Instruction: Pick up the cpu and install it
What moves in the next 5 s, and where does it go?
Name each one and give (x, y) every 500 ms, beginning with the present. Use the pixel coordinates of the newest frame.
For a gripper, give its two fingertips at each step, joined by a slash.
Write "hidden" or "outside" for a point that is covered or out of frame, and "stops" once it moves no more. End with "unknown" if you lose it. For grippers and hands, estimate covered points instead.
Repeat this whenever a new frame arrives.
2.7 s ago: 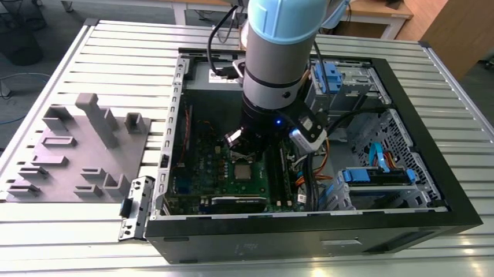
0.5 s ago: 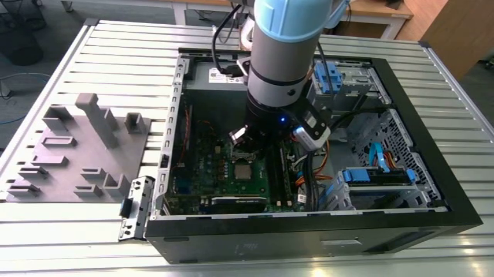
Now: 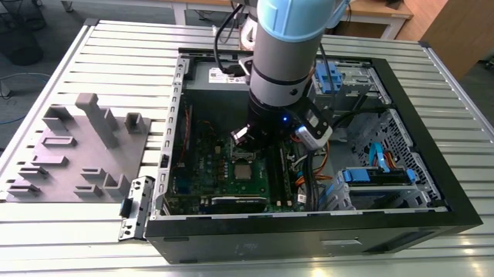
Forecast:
gripper: (264, 157)/(264, 157) (265, 156)/(265, 156) (265, 156)/(265, 156) (265, 155)/(265, 155) (265, 153)/(265, 153) (265, 152)/(264, 152) (265, 150)/(264, 151) (264, 148)/(264, 148) stops

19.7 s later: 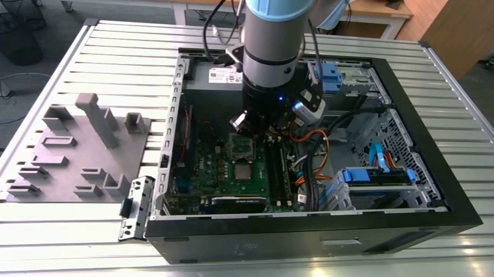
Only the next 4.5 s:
metal CPU socket load plate: (242, 146) (242, 146) (242, 147) (243, 147) (243, 148) (243, 150) (242, 154) (242, 161) (242, 168) (242, 172)
gripper: (261, 142)/(260, 142) (261, 139)/(261, 140) (262, 138)/(261, 138) (262, 139)/(262, 139) (262, 140)/(262, 140) (263, 143)/(262, 143) (263, 146)/(263, 146) (263, 149)/(263, 149) (264, 152)/(264, 152) (264, 154)/(264, 154)

